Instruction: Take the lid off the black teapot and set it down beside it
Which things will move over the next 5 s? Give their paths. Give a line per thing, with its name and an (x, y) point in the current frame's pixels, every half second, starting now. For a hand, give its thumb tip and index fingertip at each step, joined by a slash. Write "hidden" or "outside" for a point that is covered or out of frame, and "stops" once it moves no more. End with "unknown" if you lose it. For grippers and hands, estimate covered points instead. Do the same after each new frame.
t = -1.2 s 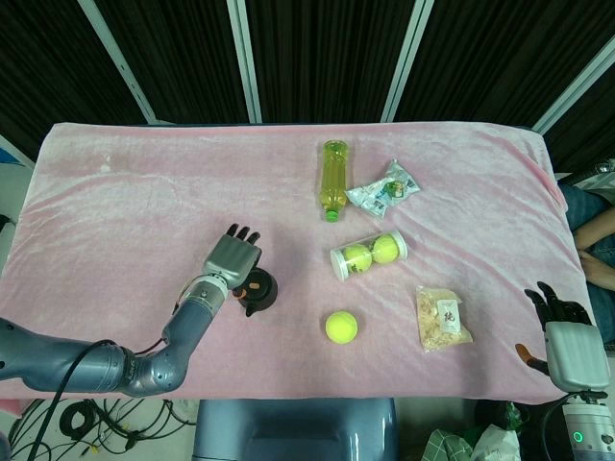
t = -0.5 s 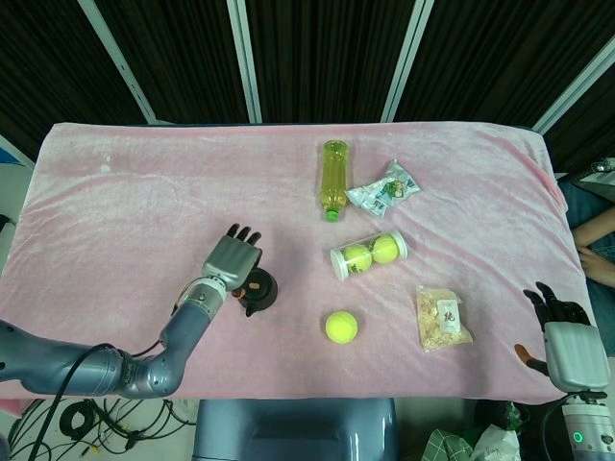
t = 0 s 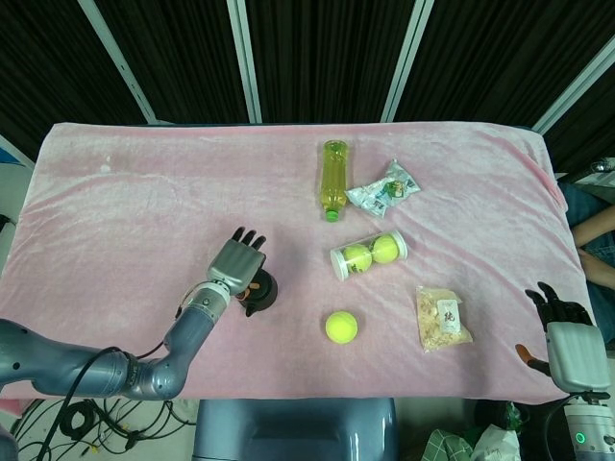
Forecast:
black teapot lid: (256, 284) (257, 284) (258, 283) (263, 278) (249, 263) (218, 266) (197, 272) (215, 271) stops
left robot hand: (258, 286)/(260, 267) (258, 285)/(262, 272) (258, 285)/(262, 275) (264, 281)/(269, 270) (249, 265)/(254, 254) (218, 267)/(222, 257) (198, 273)/(201, 264) (214, 278)/(223, 258) (192, 287)/(211, 229) (106, 332)/(113, 271) (75, 346)/(77, 285)

